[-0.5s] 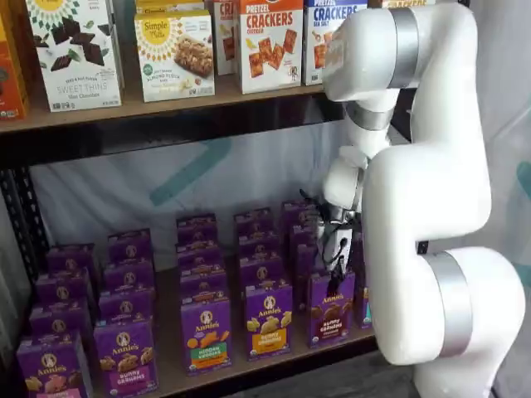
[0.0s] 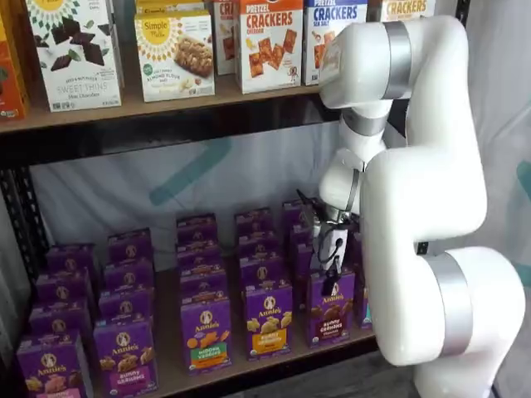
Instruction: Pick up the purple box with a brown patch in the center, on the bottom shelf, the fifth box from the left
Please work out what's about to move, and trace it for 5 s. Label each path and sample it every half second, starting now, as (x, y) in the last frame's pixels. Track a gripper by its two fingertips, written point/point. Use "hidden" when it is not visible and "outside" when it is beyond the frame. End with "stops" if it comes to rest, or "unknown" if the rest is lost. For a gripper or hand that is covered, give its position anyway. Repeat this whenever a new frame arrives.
robot gripper: (326, 295)/(321, 279) (327, 296)/(322, 280) (329, 297)/(323, 281) (330, 300)/(323, 284) (330, 302)/(324, 286) (329, 301)/(324, 289) (328, 300)/(324, 291) (327, 300)/(324, 292) stops

